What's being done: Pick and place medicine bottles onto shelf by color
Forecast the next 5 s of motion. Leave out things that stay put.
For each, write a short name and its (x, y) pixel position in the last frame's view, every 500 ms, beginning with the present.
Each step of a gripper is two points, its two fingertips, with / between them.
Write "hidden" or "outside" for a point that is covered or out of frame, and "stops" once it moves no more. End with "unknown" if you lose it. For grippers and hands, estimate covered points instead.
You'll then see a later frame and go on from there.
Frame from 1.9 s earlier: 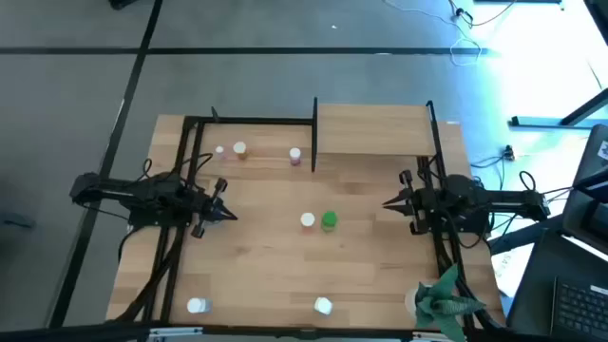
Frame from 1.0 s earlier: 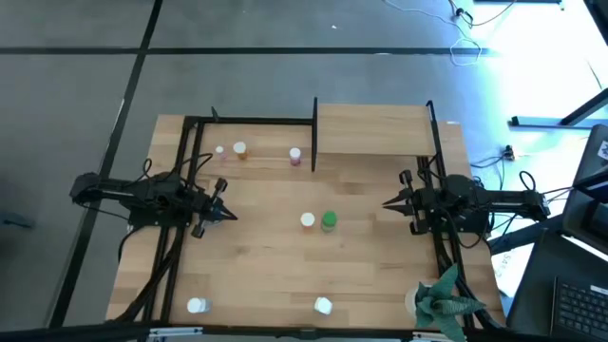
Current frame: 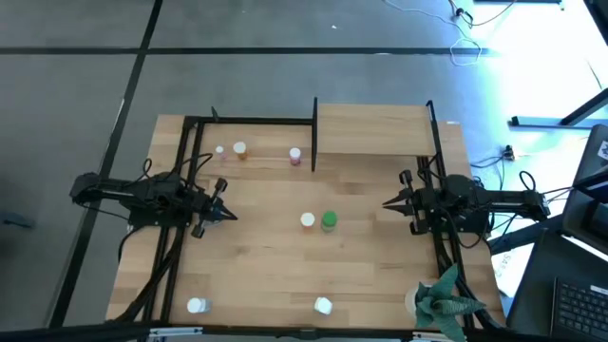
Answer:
robot's left gripper: (236, 220)/(236, 220) (236, 220)/(236, 220) (236, 213)/(236, 213) (231, 206)/(231, 206) (226, 210)/(226, 210) (218, 218)/(218, 218) (218, 219)/(218, 219) (218, 217)/(218, 217) (212, 216)/(212, 216) stops

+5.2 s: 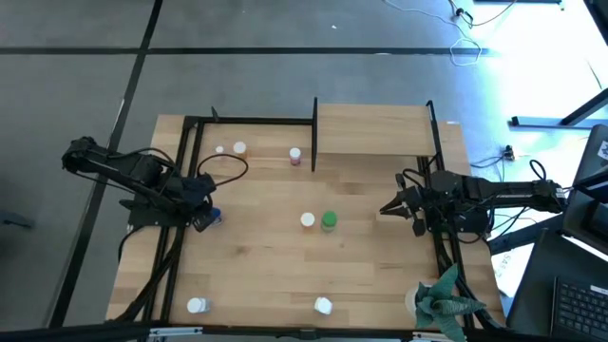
blue-capped medicine bottle: (211, 217) (211, 217) (211, 217) (211, 217) (211, 217) (211, 217) (211, 217) hidden hidden hidden (266, 192)
robot's left gripper: (212, 215)/(212, 215) (210, 212)/(212, 216) (207, 208)/(215, 219) (209, 206)/(219, 220) (208, 208)/(218, 224) (209, 210)/(219, 226) (212, 203)/(222, 220) (206, 207)/(217, 223) (211, 211)/(217, 220) (234, 208)/(240, 216) (263, 182)/(268, 192)

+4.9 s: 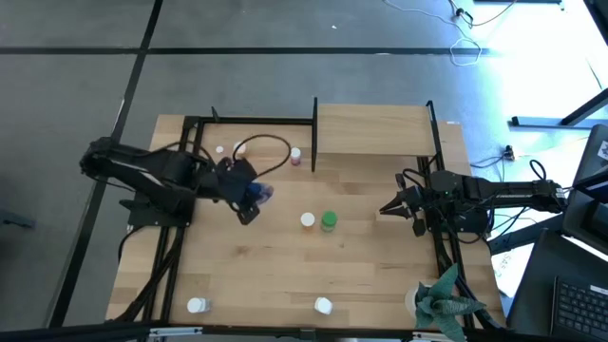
blue-capped medicine bottle: (259, 192) (291, 191) (303, 198) stops
robot's left gripper: (257, 186)/(263, 196) (288, 186)/(292, 197) (301, 192)/(304, 204) (301, 193)/(304, 204) (301, 193)/(304, 204) (304, 191)/(307, 203) (305, 190)/(307, 202) (304, 192)/(306, 204) stops
robot's right gripper: (380, 213)/(379, 211) (380, 213)/(379, 211) (379, 210)/(378, 208) (379, 208)/(376, 197) (375, 200)/(374, 183) (363, 197)/(362, 180) (331, 202)/(329, 184) (311, 205)/(309, 188) (307, 207)/(305, 192) stops

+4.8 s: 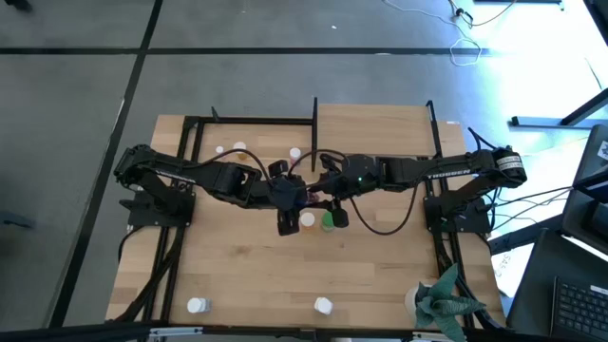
blue-capped medicine bottle: (305, 198) (310, 192) (315, 178) (335, 151) (350, 130) (342, 127) (340, 129) (336, 133) stops
robot's right gripper: (307, 205)/(305, 193) (311, 199)/(310, 188) (320, 185)/(321, 174) (346, 160)/(350, 149) (348, 140)/(353, 131) (340, 136)/(346, 128) (337, 140)/(344, 133) (333, 141)/(340, 135) (333, 141)/(341, 135) stops

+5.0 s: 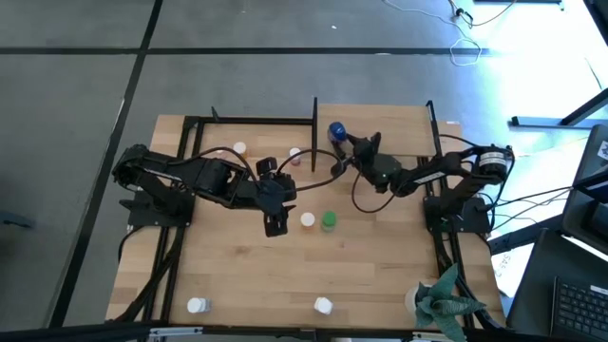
blue-capped medicine bottle: (337, 134) (338, 134) (338, 135) (338, 135) (337, 133) (336, 129) (335, 125) stops
robot's right gripper: (333, 140)/(344, 132) (336, 137)/(348, 128) (333, 157)/(342, 147) (339, 150)/(339, 150) (341, 145)/(341, 145) (342, 139)/(342, 139) (340, 134)/(340, 134) (337, 137)/(337, 137) (335, 129)/(335, 129) stops

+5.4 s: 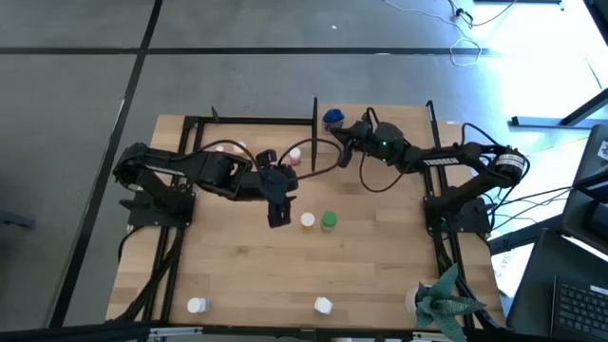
robot's left gripper: (293, 181)/(297, 197) (293, 181)/(297, 196) (293, 181)/(297, 196) (293, 181)/(297, 196) (293, 181)/(296, 196) (283, 185)/(287, 200) (257, 208)/(264, 222) (236, 243)/(242, 258) (205, 274)/(208, 290) (196, 288)/(198, 305) (197, 301)/(198, 317)
robot's right gripper: (330, 130)/(330, 130) (330, 129)/(330, 129) (333, 124)/(333, 124) (330, 125)/(330, 125) (325, 130)/(325, 130) (330, 167)/(330, 167) (344, 213)/(344, 213) (344, 232)/(344, 231) stops

